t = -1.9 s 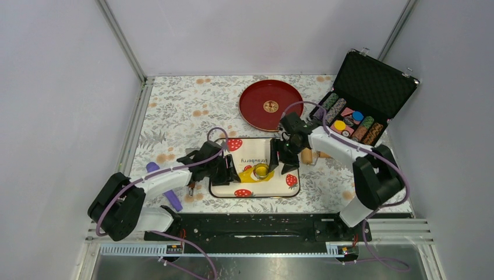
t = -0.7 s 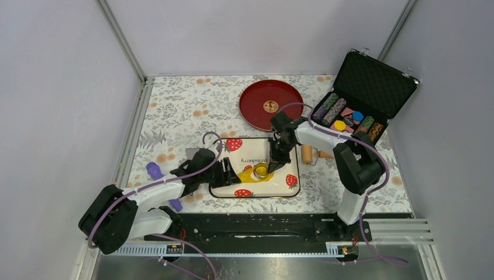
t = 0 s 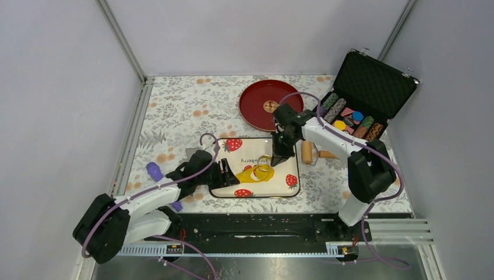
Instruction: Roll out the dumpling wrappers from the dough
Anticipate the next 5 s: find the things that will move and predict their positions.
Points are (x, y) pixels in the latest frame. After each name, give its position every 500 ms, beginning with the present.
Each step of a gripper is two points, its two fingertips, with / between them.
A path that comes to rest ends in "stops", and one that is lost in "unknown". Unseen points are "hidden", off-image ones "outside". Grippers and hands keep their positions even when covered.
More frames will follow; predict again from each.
metal ring cutter: (264, 162) (254, 146) (240, 137) (228, 130) stops
robot's left gripper: (229, 183)/(239, 181) (219, 160)/(232, 159) (211, 158)/(225, 157) (209, 167)/(224, 166) (209, 167)/(224, 166) (212, 170)/(227, 169) (221, 173)/(235, 170) (230, 178)/(242, 174) (235, 177)/(244, 174) (246, 176)/(253, 173) (249, 177)/(251, 177)
robot's right gripper: (272, 165)/(272, 165) (261, 148)/(261, 148) (238, 122)/(238, 122) (234, 133)/(234, 133) (229, 131)/(237, 134) (239, 133)/(254, 136) (282, 159)/(297, 163) (296, 178)/(310, 184) stops

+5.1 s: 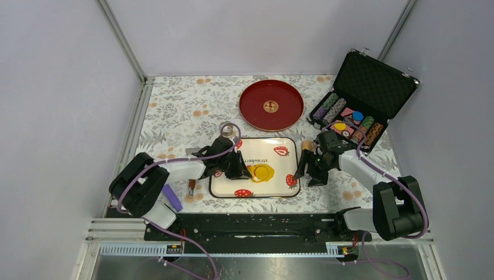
yellow dough sheet: (259, 172) (264, 170) (268, 167) (273, 164) (283, 154) (279, 162) stops
robot's left gripper: (249, 177)/(251, 176) (254, 169)/(256, 168) (266, 163)/(268, 163) (276, 158)/(278, 157) (285, 146)/(287, 146) (286, 132)/(288, 131) (263, 144)/(267, 143) (234, 165)/(240, 164) (224, 173)/(230, 172) (222, 180)/(228, 178) (221, 179)/(228, 178)
robot's right gripper: (294, 178)/(308, 184) (294, 178)/(308, 184) (293, 178)/(307, 184) (298, 177)/(313, 183) (300, 177)/(315, 183) (300, 178)/(316, 183) (295, 174)/(311, 178) (273, 169)/(279, 170) (264, 167)/(268, 167) (278, 167)/(283, 166) (285, 164)/(292, 163)

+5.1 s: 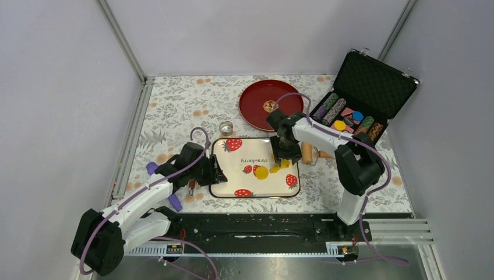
yellow dough sheet: (279, 165) (279, 165) (279, 166) (281, 160) (282, 154) (281, 159) stops
robot's left gripper: (219, 181)/(226, 179) (217, 181)/(225, 179) (217, 181)/(225, 179) (217, 181)/(225, 179) (217, 181)/(225, 179) (215, 180)/(224, 178) (194, 173)/(209, 169) (186, 179)/(198, 176) (195, 179)/(201, 178) (195, 179)/(200, 178) (190, 176)/(195, 174)
robot's right gripper: (280, 165)/(293, 163) (265, 170)/(279, 171) (272, 168)/(275, 169) (279, 159)/(280, 159) (284, 149)/(285, 149) (285, 164)/(296, 164) (288, 165)/(304, 166) (291, 166)/(306, 170) (289, 166)/(304, 170) (287, 160)/(302, 164) (279, 140)/(292, 145)

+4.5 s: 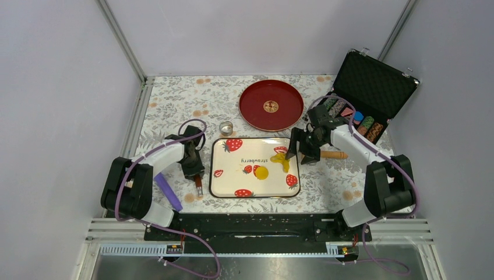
yellow dough sheet: (281, 161) (281, 161) (281, 161) (281, 161) (280, 171) (280, 176) stops
round yellow dough wrapper: (262, 172) (262, 172) (262, 172) (262, 173) (259, 179) (257, 184) stops
strawberry tray: (255, 168) (255, 168) (255, 168) (255, 168) (252, 174) (252, 178) stops
round red plate: (271, 105) (271, 105) (271, 105) (270, 109) (269, 116) (271, 121) stops
wooden-handled metal scraper: (195, 169) (190, 166) (192, 164) (194, 163) (197, 162) (207, 166) (221, 181) (229, 202) (233, 205) (236, 206) (239, 209)
robot's left gripper: (195, 179)/(200, 178) (189, 175)/(194, 173) (192, 172)/(197, 170) (194, 173)/(199, 171) (196, 171)/(201, 170) (205, 175)/(211, 174) (216, 189)/(221, 190) (220, 211)/(225, 213) (221, 216)/(226, 218) (227, 216)/(232, 218) (227, 219)/(232, 222)
robot's right gripper: (286, 158)/(301, 162) (278, 138)/(291, 142) (270, 120)/(273, 122) (265, 133)/(265, 133) (269, 143)/(269, 143) (271, 144)/(274, 145) (281, 157)/(293, 159) (292, 179)/(303, 183) (293, 179)/(298, 181) stops

